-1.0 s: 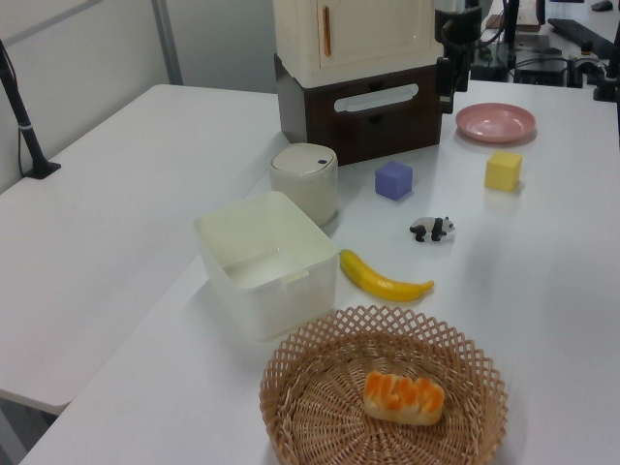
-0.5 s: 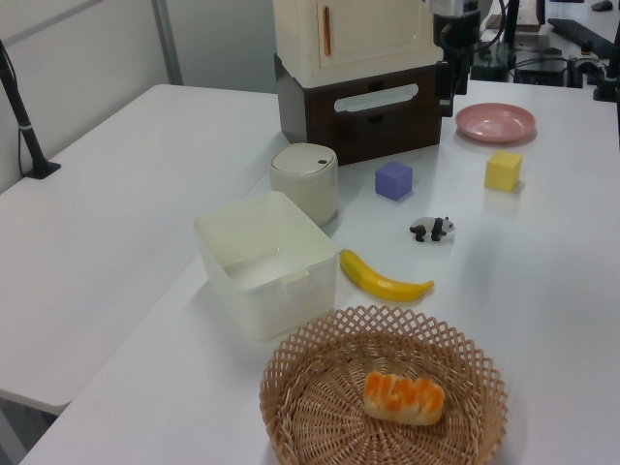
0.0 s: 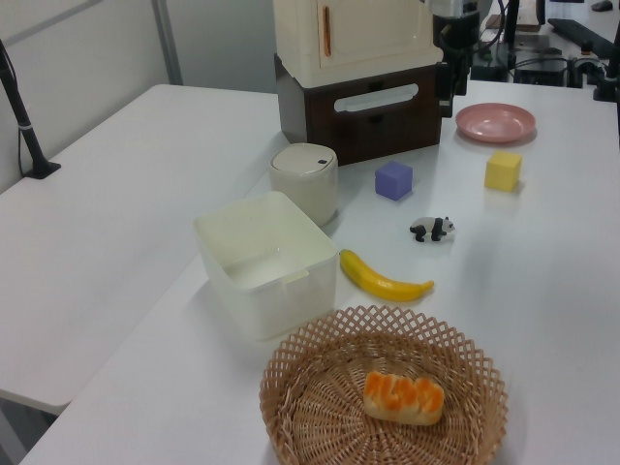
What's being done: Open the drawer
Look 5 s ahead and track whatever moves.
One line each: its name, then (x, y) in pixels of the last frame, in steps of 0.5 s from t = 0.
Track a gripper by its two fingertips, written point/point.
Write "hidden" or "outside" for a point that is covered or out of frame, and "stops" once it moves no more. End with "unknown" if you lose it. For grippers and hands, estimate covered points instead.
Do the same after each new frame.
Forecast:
dark brown wooden drawer: (373, 103) (373, 103) (373, 103) (373, 103) (373, 103) (373, 103) (373, 103) (373, 103) (374, 105) (375, 107) (382, 113)
gripper: (460, 95)/(447, 116) (457, 97)/(448, 118) (450, 88)/(448, 111) (413, 76)/(416, 104) (386, 90)/(391, 121) (377, 83)/(380, 115) (372, 90)/(378, 121) (371, 94)/(377, 121) (372, 114)/(375, 126) (368, 119)/(370, 126) (376, 124)/(378, 131)

